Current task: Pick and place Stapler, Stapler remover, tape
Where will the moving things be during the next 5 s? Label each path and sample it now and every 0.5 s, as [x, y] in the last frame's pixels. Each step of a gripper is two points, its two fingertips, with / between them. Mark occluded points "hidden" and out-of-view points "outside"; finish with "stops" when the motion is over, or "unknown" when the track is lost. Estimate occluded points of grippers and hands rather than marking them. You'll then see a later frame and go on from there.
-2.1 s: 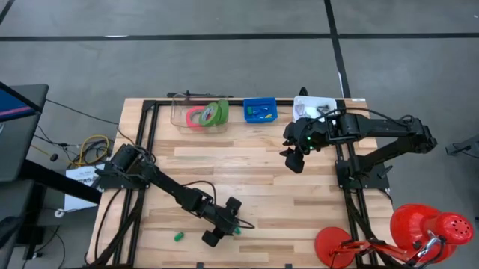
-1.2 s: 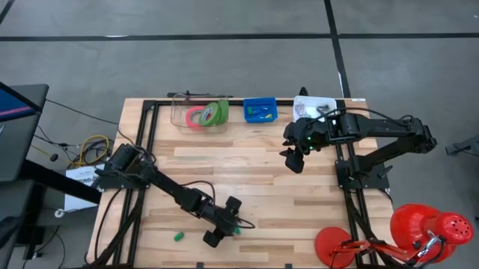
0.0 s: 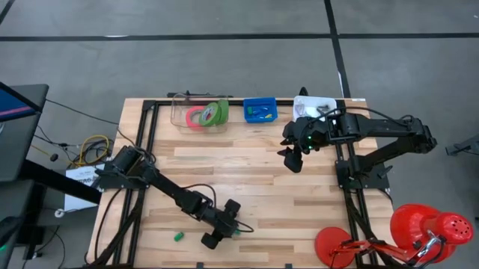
small green plastic piece: [237, 230] [237, 231] [237, 232] [241, 216] [249, 190] [251, 157] [248, 121] [248, 100] [254, 83] [259, 88] [260, 93]
robot's left gripper: [238, 227]/[232, 237] [237, 229]/[233, 235] [237, 229]/[233, 235] [242, 222]/[239, 228] [251, 192]/[249, 198] [253, 156]/[253, 162] [245, 116]/[246, 121] [247, 96]/[248, 102] [251, 76]/[254, 82] [259, 88]/[261, 93] [259, 92]/[261, 96]
robot's right gripper: [278, 153]/[281, 145] [278, 153]/[281, 145] [278, 153]/[281, 145] [278, 153]/[280, 145] [278, 153]/[280, 145] [278, 153]/[281, 145] [277, 149]/[281, 142] [278, 142]/[283, 134] [278, 139]/[283, 132] stops

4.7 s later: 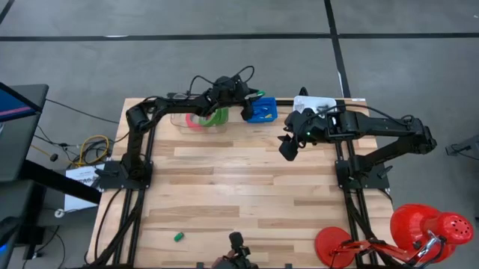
small green plastic piece: [260, 93] [260, 93] [261, 105] [262, 110] stops
robot's left gripper: [259, 92]/[261, 96] [259, 92]/[261, 96] [259, 95]/[262, 104] [254, 95]/[258, 106] [248, 92]/[251, 104] [245, 98]/[247, 112] stops
robot's right gripper: [278, 137]/[283, 130] [279, 137]/[283, 130] [278, 137]/[283, 130] [278, 137]/[283, 130] [273, 134]/[276, 129] [262, 134]/[262, 133] [264, 154]/[264, 154] [282, 148]/[282, 148] [293, 149]/[293, 149] [296, 154]/[296, 154] [300, 159]/[300, 159]

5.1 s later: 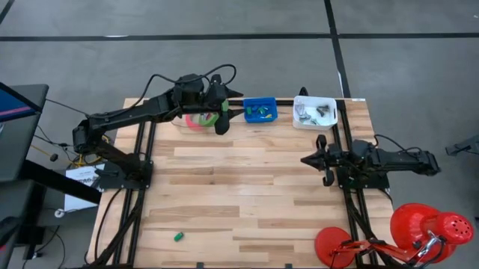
robot's left gripper: [243, 96]/[246, 110] [243, 96]/[246, 110] [243, 97]/[246, 110] [243, 96]/[246, 110] [244, 96]/[246, 110] [244, 96]/[246, 109] [243, 95]/[245, 109] [233, 91]/[236, 106] [225, 111]/[225, 125] [212, 145]/[207, 159] [202, 170]/[197, 183]

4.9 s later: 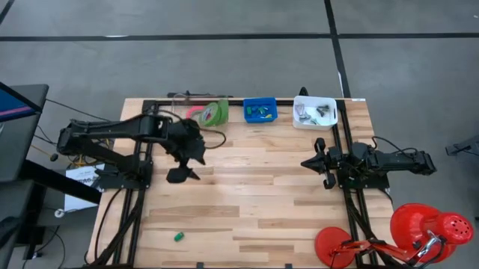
robot's left gripper: [204, 165]/[199, 179] [189, 185]/[192, 196] [180, 197]/[182, 209] [172, 208]/[172, 221] [169, 221]/[171, 235] [174, 226]/[181, 240] [177, 230]/[183, 244] [177, 230]/[184, 243] [174, 230]/[179, 240] [175, 234]/[179, 240] [176, 235]/[178, 239]

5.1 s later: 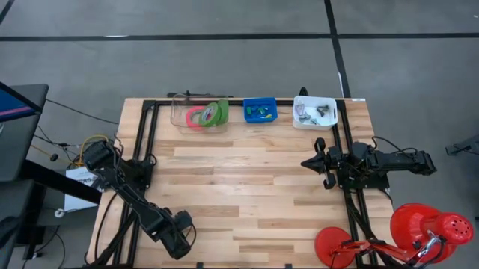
small green plastic piece: hidden hidden hidden [224, 185] [235, 156] [235, 135] [236, 114] [242, 98] [253, 90] [258, 89] [259, 96]
robot's left gripper: [176, 235]/[178, 239] [184, 231]/[185, 234] [201, 212]/[203, 215] [225, 186]/[226, 190] [235, 158]/[236, 161] [234, 135]/[235, 137] [237, 116]/[238, 118] [243, 100]/[245, 102] [254, 91]/[255, 94] [258, 88]/[260, 90] [260, 97]/[261, 99]

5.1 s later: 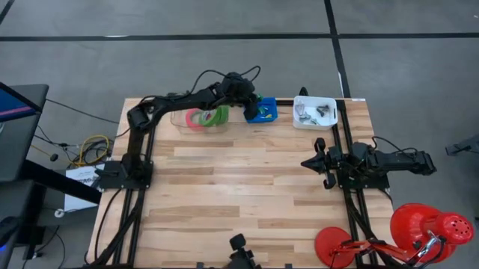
robot's left gripper: [259, 98]/[260, 100] [259, 103]/[260, 106] [259, 103]/[262, 109] [261, 107]/[265, 114] [261, 110]/[264, 116] [243, 137]/[244, 140] [223, 159]/[223, 159] [210, 167]/[210, 167] [203, 169]/[203, 169] [198, 172]/[198, 172] [196, 173]/[196, 173]

